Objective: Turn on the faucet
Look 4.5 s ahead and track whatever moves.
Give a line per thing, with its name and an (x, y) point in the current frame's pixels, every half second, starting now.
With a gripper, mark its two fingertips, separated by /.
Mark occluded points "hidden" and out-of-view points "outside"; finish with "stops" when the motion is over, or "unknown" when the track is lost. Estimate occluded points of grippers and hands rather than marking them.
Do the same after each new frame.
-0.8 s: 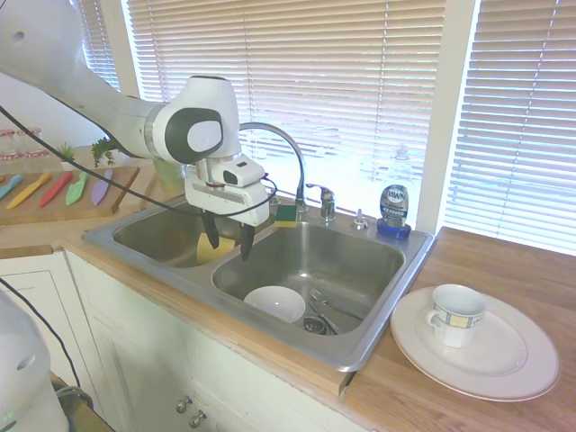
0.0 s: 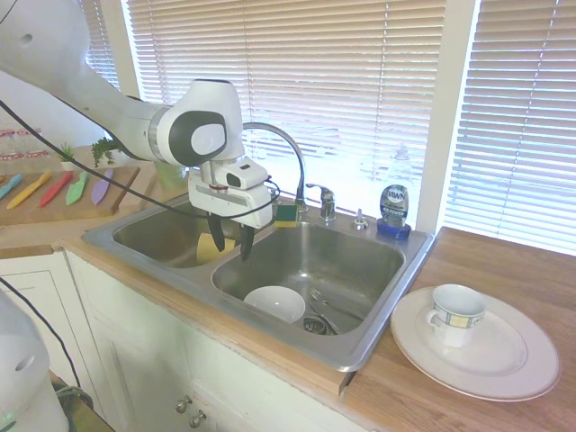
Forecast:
gripper: (249, 261)/(222, 249) (241, 260)/(228, 254) (262, 231)/(257, 230) (288, 212)/(288, 212) (307, 207)/(307, 207) (314, 197)/(314, 197) (318, 184)/(318, 184) (319, 177)/(319, 177) (303, 219)/(303, 219) (264, 234)/(264, 234)

